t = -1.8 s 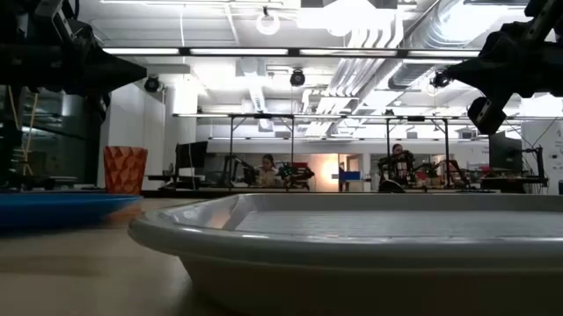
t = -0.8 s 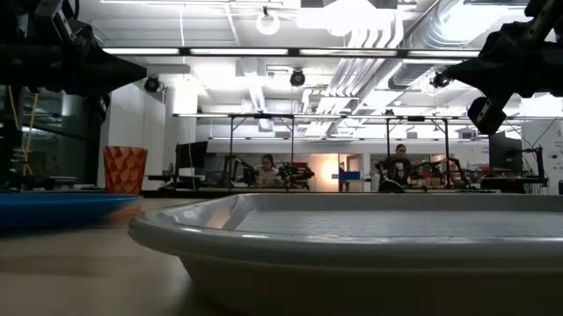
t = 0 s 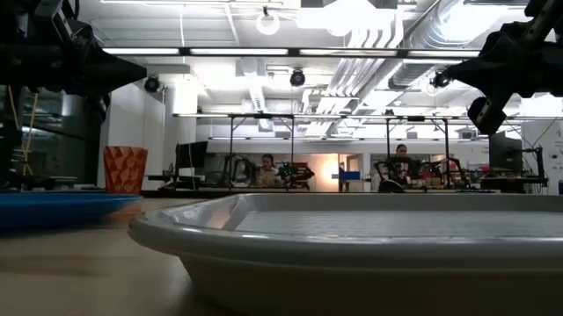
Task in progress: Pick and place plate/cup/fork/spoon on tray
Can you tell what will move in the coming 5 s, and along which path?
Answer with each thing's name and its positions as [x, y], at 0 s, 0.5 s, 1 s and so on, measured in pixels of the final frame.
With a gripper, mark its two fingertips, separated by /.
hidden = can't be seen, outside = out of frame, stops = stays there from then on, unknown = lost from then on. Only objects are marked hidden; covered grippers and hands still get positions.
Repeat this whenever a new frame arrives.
robot's left gripper: [147, 74]/[146, 74] [147, 74]/[147, 74] [147, 74]/[147, 74] [147, 74]/[146, 74] [147, 74]/[146, 74] [147, 74]/[146, 74] [147, 74]/[146, 74] [147, 74]/[147, 74] [147, 74]/[147, 74] [152, 38]/[152, 32] [167, 91]/[179, 93]

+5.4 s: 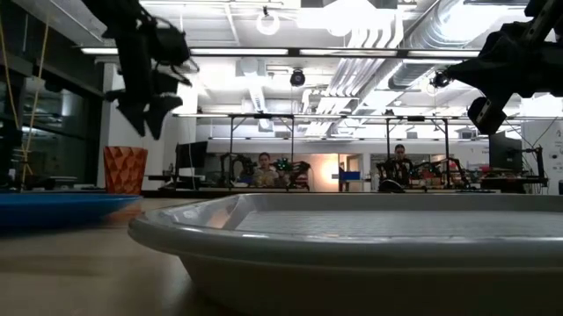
orange faceted cup: [125, 170] [125, 170] [124, 170] [172, 124] [234, 88] [296, 87] [269, 140] [281, 140] [288, 147] [294, 157] [294, 157]
robot's left gripper: [142, 135]/[154, 138] [128, 151]/[141, 155] [124, 168]/[133, 173] [162, 134]/[162, 134] [249, 20]/[249, 19] [278, 94]/[278, 94] [245, 138]/[245, 138] [263, 137]/[261, 137] [276, 138]/[270, 139] [283, 136]/[266, 138] [275, 97]/[258, 93]

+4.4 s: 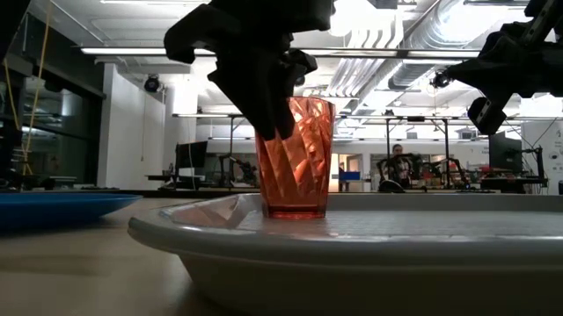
robot's left gripper: [284, 136]/[269, 138] [280, 104]/[261, 101] [251, 24]/[236, 11] [199, 55]/[191, 44] [238, 12]/outside [242, 34]/[240, 22] [242, 41]/[242, 31] stops
robot's right gripper: [450, 73]/[450, 73] [450, 73]/[450, 73] [450, 74]/[450, 74] [450, 76]/[450, 76] [456, 73]/[456, 73] [437, 48]/[437, 48] [394, 78]/[395, 79] [427, 172]/[439, 170] [432, 194]/[436, 191] [438, 204]/[439, 201] [430, 178]/[430, 178]

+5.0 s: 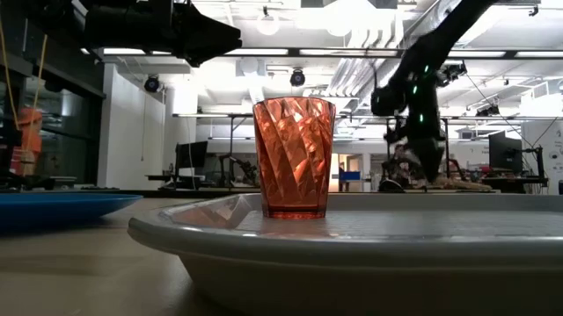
yellow-handled spoon: [445, 185] [468, 124] [556, 138] hidden hidden hidden hidden hidden hidden hidden hidden
robot's right gripper: [430, 178]/[430, 178] [451, 124]/[451, 124] outside outside outside outside outside [426, 98]/[440, 120] [431, 144]/[436, 147] [447, 189]/[435, 184] [449, 208]/[434, 203]

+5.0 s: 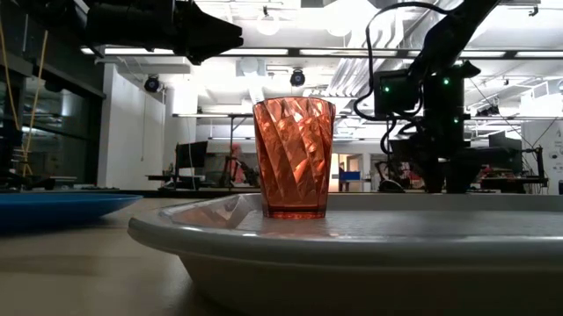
dark plastic fork: hidden hidden hidden [488, 98] [534, 112] [551, 145] [556, 155] [560, 156] hidden hidden hidden
robot's left gripper: [244, 41]/[243, 33] [244, 41]/[243, 33] [244, 41]/[243, 33] [244, 43]/[243, 34] [244, 42]/[243, 34] [247, 27]/[247, 18] stops
robot's right gripper: [449, 208]/[434, 203] [444, 207]/[441, 206] [425, 176]/[425, 176] [457, 106]/[457, 106] outside outside outside outside outside outside outside

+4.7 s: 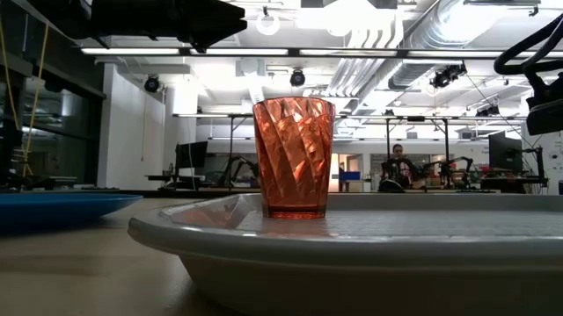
robot's left gripper: [248, 24]/[246, 14] [248, 24]/[246, 14] [247, 28]/[246, 18] [246, 46]/[244, 37] [201, 87]/[196, 76] [152, 155]/[130, 147] [153, 173]/[128, 168] [156, 172]/[133, 166] [146, 202]/[123, 197] [121, 207]/[95, 198] [114, 215]/[99, 210]
robot's right gripper: outside outside [415, 108]/[437, 117] [368, 138]/[383, 145] [356, 103]/[364, 114] [354, 103]/[361, 114] [355, 106]/[362, 117] stops

